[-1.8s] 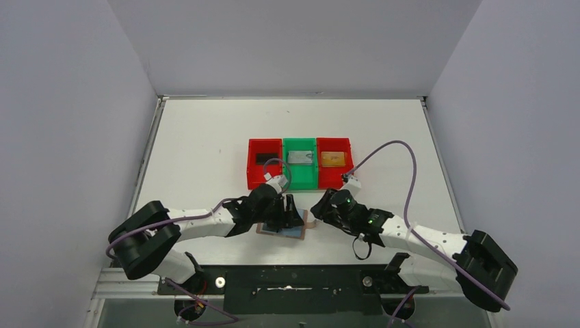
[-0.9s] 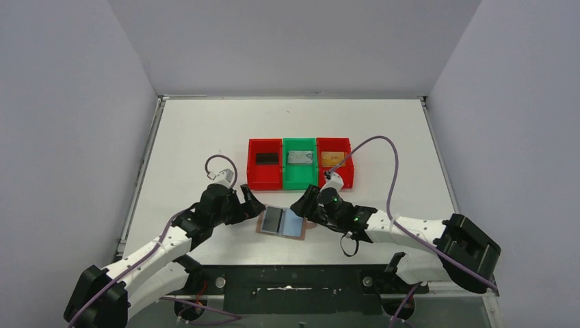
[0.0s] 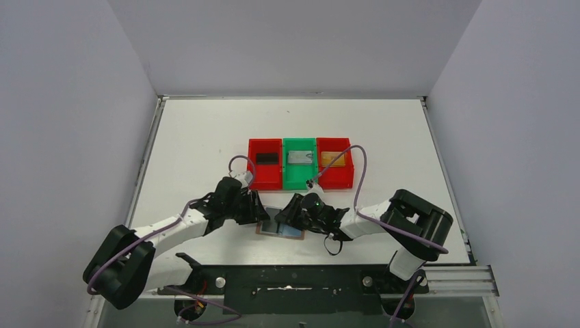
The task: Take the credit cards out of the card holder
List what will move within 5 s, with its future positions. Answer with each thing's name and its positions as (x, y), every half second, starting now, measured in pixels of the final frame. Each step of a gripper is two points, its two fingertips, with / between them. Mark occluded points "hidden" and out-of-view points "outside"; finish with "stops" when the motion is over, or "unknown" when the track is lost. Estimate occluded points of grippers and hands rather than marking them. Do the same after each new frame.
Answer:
black credit card: (271, 220) (273, 219) (275, 221) (277, 222) (278, 223) (279, 224) stops
left gripper: (269, 218)/(264, 212) (267, 221)/(263, 216) (267, 223)/(264, 218) (267, 223)/(264, 219) (266, 225)/(263, 221) (264, 226)/(262, 222) (265, 227)/(263, 223) (268, 224)/(266, 219) (273, 224)/(273, 220) stops
right gripper: (279, 224)/(275, 217) (282, 222)/(278, 217) (284, 223)/(282, 218) (284, 224)/(283, 220) (285, 225)/(284, 222) (288, 226)/(288, 222) stops

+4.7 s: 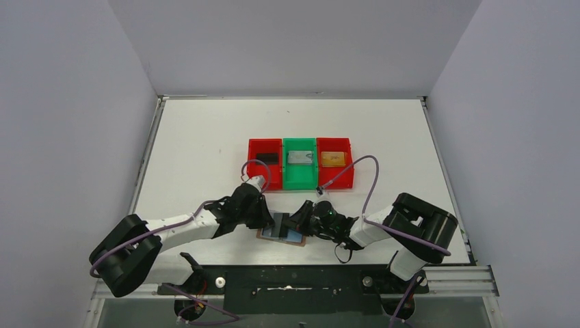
black credit card: (280, 225) (285, 224) (294, 218) (295, 195) (280, 176) hidden hidden hidden hidden hidden hidden
left gripper: (272, 227)/(274, 223) (271, 227)/(273, 223) (268, 223)/(268, 214) (254, 199)/(240, 172) (222, 187)/(205, 159) (211, 184)/(191, 156) (209, 184)/(187, 156) (202, 183)/(178, 157) (197, 183)/(171, 159) stops
right gripper: (287, 226)/(287, 222) (292, 223)/(292, 220) (301, 218)/(301, 214) (300, 200)/(299, 196) (275, 178)/(274, 174) (261, 170)/(262, 166) (260, 164)/(261, 160) (258, 162)/(259, 158) stops

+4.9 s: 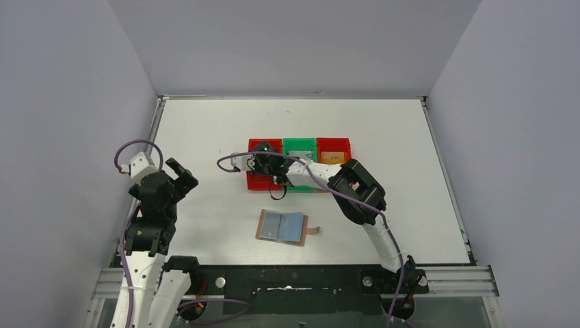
left gripper: (197, 183)/(170, 159) (199, 183)/(172, 159) (200, 184)/(174, 159) (201, 184)/(175, 159) (202, 185)/(178, 159) (203, 185)/(179, 159) (214, 187)/(189, 161) (240, 192)/(215, 168) (265, 207)/(244, 182) (279, 221)/(263, 195) (281, 222)/(263, 197)
right gripper: (257, 162)/(259, 156) (253, 168)/(263, 148) (249, 170)/(263, 139) (266, 182)/(260, 156) (257, 229)/(255, 206) (258, 233)/(259, 214) (262, 232)/(264, 216) (273, 231)/(271, 221) (279, 230)/(276, 223) (284, 228)/(280, 223) (287, 226)/(284, 221)

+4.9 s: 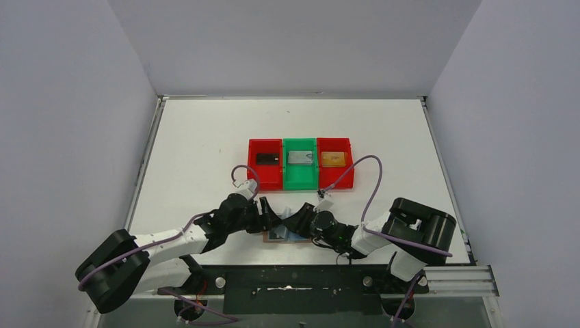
left gripper: (281, 222)/(264, 198) (282, 220)/(261, 195) (284, 223)/(266, 198) (287, 226)/(269, 200) (295, 226)/(277, 198) (305, 225)/(287, 194) (302, 215)/(282, 190) (306, 224)/(292, 195) (305, 216)/(291, 189) (280, 214)/(263, 190) (261, 211)/(238, 191)
right gripper: (287, 226)/(285, 221) (287, 225)/(284, 220) (288, 225)/(286, 220) (289, 225)/(286, 220) (301, 225)/(296, 217) (316, 225)/(309, 212) (323, 224)/(319, 209) (320, 221)/(316, 207) (322, 221)/(317, 207) (307, 221)/(302, 208) (290, 221)/(283, 209)

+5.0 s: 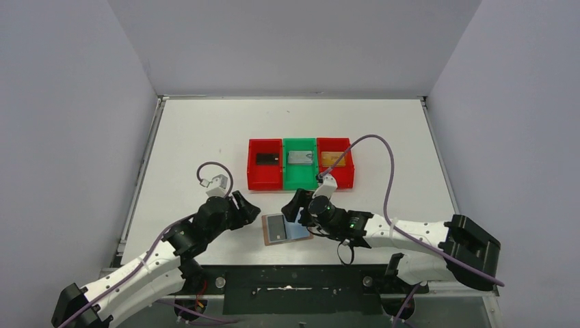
black credit card: (277, 228) (277, 228) (277, 228) (279, 227) (280, 227) (282, 226) (284, 225) (285, 224) (285, 224) (287, 223) (290, 222)
left gripper: (260, 211)/(237, 191) (270, 222)/(251, 197) (273, 229)/(259, 202) (275, 230)/(263, 202) (276, 228)/(267, 204) (275, 229)/(270, 215) (276, 227)/(273, 218) (276, 227)/(274, 219) stops
right gripper: (289, 221)/(282, 209) (284, 229)/(277, 223) (285, 230)/(278, 224) (287, 229)/(281, 224) (288, 229)/(282, 224) (289, 228)/(286, 223) (292, 227)/(289, 223) (292, 227)/(290, 222) (293, 227)/(290, 222) (295, 226)/(292, 221) (298, 224)/(297, 220)

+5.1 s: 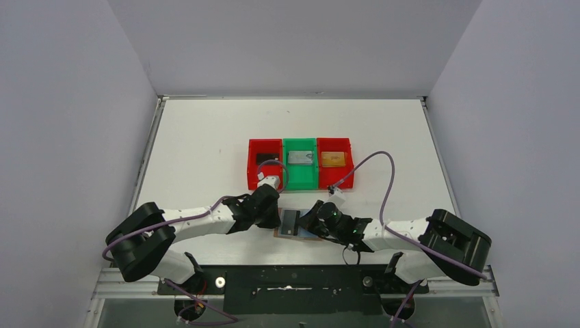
black credit card: (290, 222) (293, 224) (294, 225) (295, 225) (297, 225) (299, 225) stops
left gripper: (279, 226)/(277, 220) (281, 224)/(281, 218) (283, 223)/(286, 217) (283, 228)/(286, 223) (282, 228)/(285, 223) (282, 228)/(285, 223) (288, 224)/(291, 218) (292, 229)/(295, 223) stops
right gripper: (298, 224)/(297, 220) (301, 225)/(300, 221) (302, 226)/(301, 222) (303, 226)/(302, 222) (305, 226)/(304, 222) (308, 225)/(307, 222) stops

